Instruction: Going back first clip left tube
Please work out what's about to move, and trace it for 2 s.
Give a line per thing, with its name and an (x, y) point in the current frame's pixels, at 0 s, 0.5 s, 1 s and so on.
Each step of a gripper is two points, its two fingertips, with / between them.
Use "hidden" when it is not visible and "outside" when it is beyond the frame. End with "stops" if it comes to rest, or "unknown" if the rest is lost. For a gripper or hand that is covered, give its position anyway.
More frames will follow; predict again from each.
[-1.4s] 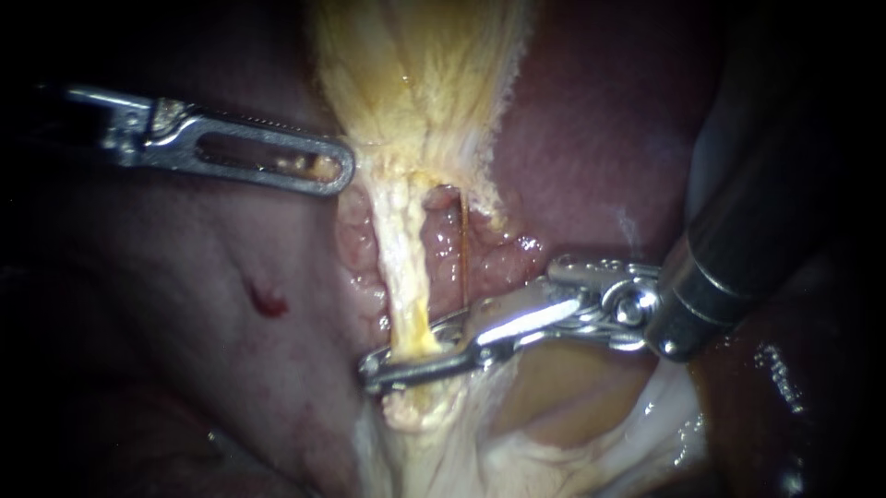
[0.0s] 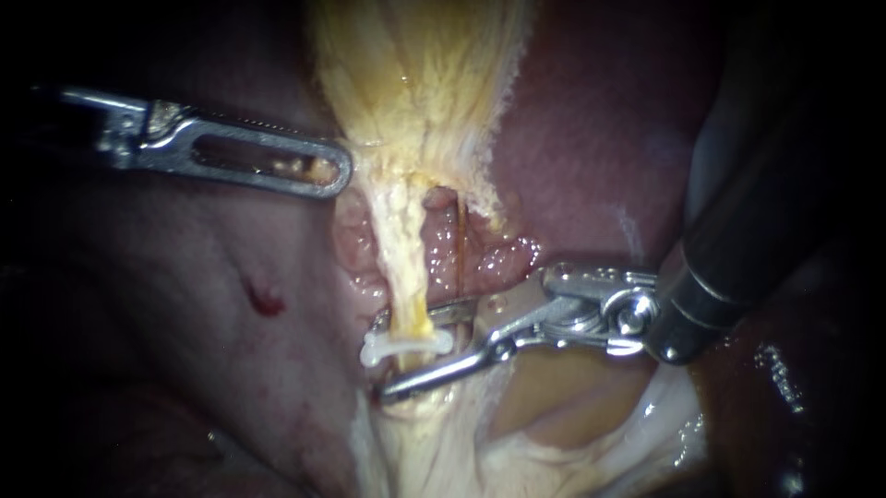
right gripper: (378, 318)/(383, 397) (408, 300)/(405, 376) (449, 264)/(452, 344) (509, 233)/(517, 324) (527, 230)/(536, 324)

